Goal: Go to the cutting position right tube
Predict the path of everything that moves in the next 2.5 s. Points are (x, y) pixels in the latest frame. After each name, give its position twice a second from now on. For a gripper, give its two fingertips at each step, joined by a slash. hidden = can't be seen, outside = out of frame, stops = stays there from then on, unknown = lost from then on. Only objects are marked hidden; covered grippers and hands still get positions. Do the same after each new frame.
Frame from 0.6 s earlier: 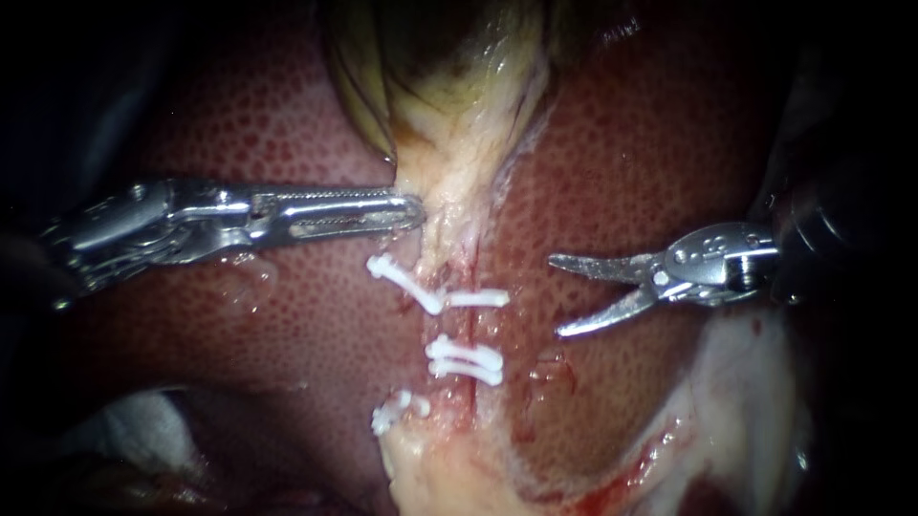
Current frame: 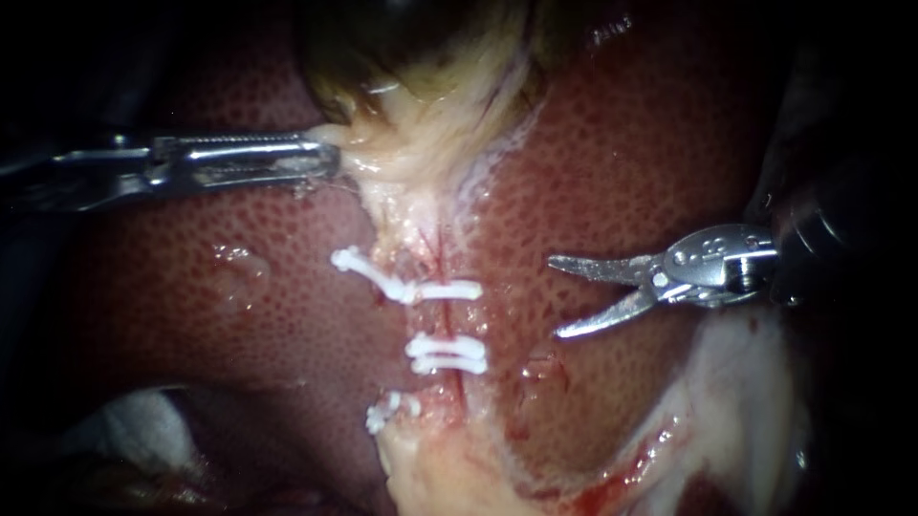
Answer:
left gripper: (334, 149)/(337, 166) (313, 142)/(316, 161) (314, 143)/(317, 162) (317, 146)/(320, 163) stops
right gripper: (548, 261)/(556, 334) (545, 261)/(552, 335) (502, 291)/(505, 358) (446, 304)/(446, 368) (417, 305)/(417, 368) (397, 308)/(396, 365)

